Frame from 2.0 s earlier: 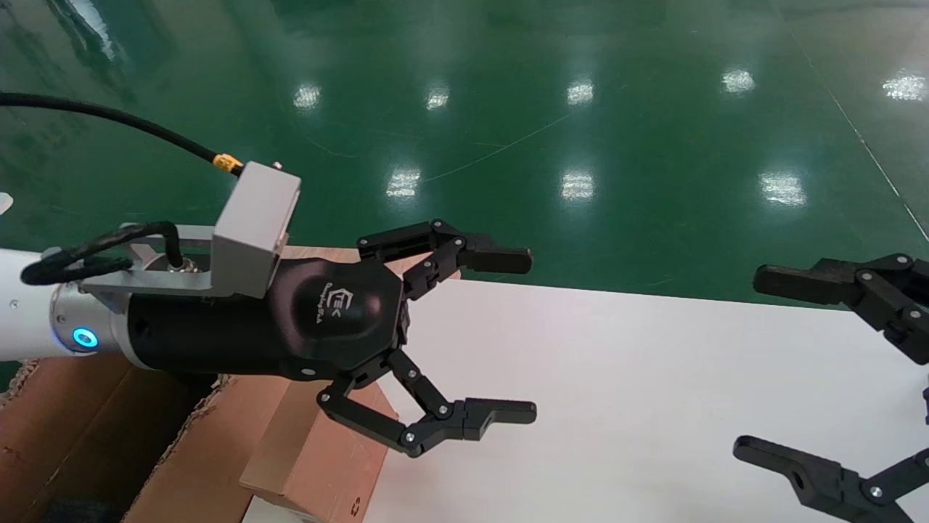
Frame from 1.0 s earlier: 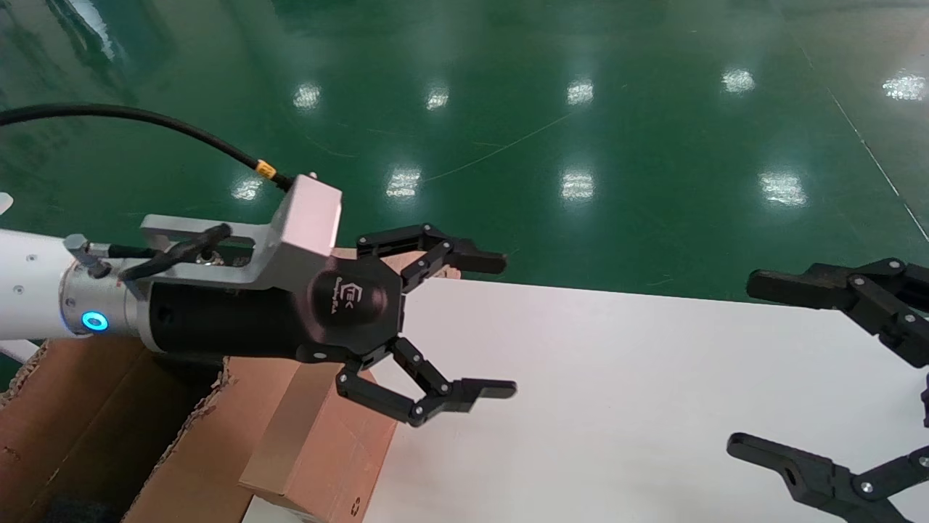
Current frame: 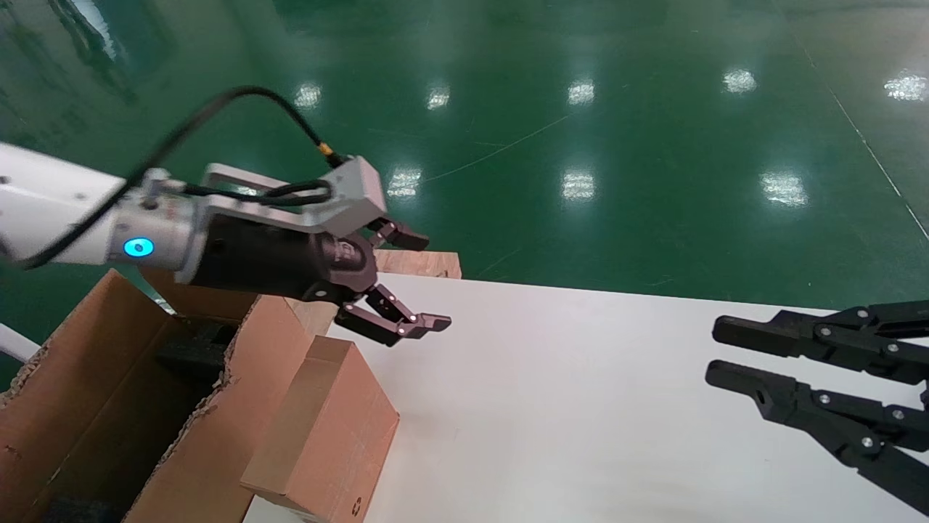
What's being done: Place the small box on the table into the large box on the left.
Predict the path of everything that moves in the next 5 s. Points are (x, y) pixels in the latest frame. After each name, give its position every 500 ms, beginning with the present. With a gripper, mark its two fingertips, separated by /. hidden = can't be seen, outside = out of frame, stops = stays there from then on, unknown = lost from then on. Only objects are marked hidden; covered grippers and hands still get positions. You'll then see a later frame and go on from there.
small closed cardboard box: (321, 433) (321, 433) (321, 433) (319, 435) (316, 437) (316, 437) (316, 437) (316, 437) (316, 437) (303, 440) (324, 346)
robot's left gripper: (454, 326)/(442, 261) (426, 301)/(400, 251) (412, 320)/(385, 272) (386, 343)/(357, 296) (365, 391)/(338, 341) (357, 409)/(332, 357) (357, 422)/(332, 370) (358, 428)/(333, 375) (358, 425)/(335, 376) (357, 414)/(342, 382) (404, 284)/(394, 268)
robot's right gripper: (897, 431)/(903, 375) (895, 408)/(896, 395) (895, 405)/(896, 396) (895, 405)/(896, 396) (895, 405)/(896, 396) (895, 405)/(896, 396) (896, 405)/(897, 396) (896, 407)/(898, 393) (898, 432)/(905, 373) (918, 480)/outside outside

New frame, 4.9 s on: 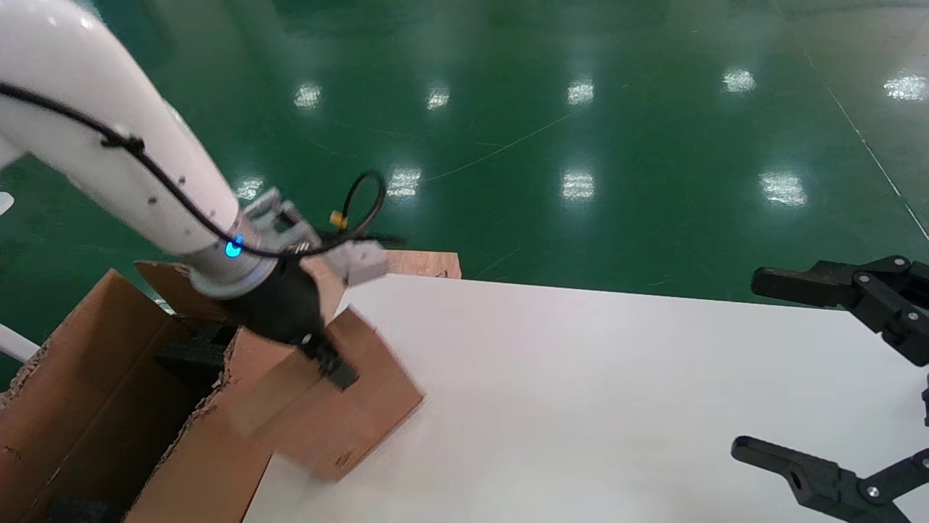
small closed cardboard box: (327, 395) (313, 150) (167, 143) (115, 237) (131, 305) (103, 367) (85, 405) (79, 409) (64, 408) (62, 421) (52, 418)
robot's left gripper: (392, 329)/(382, 312) (356, 92)/(344, 76) (153, 88)/(137, 71) (152, 217)/(138, 207) (164, 267)/(151, 258) (124, 331)/(112, 321) (130, 356)/(118, 347) (135, 361)/(123, 353) (114, 363)/(100, 356) (107, 373)/(93, 366) (93, 370)/(78, 363)

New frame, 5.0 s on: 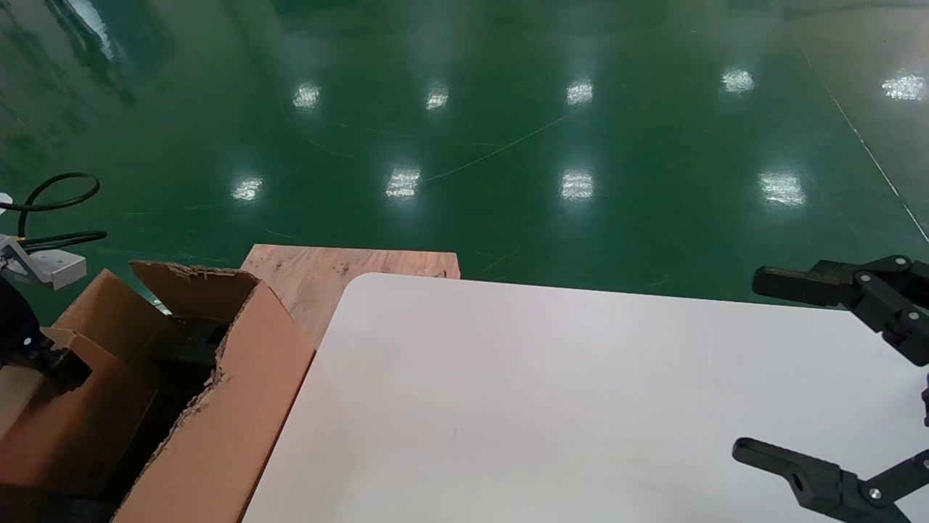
small closed cardboard box: (52, 418) (54, 422) (57, 426) (100, 438) (143, 450) (160, 455) stops
robot's left gripper: (93, 370)/(78, 363) (95, 375)/(81, 369) (98, 378)/(81, 371) (104, 380)/(70, 365) (156, 350)/(112, 329) (323, 318)/(294, 289) (396, 347)/(376, 308) (478, 389)/(466, 335) (547, 419)/(543, 342) (573, 422)/(575, 316) (547, 406)/(550, 271)

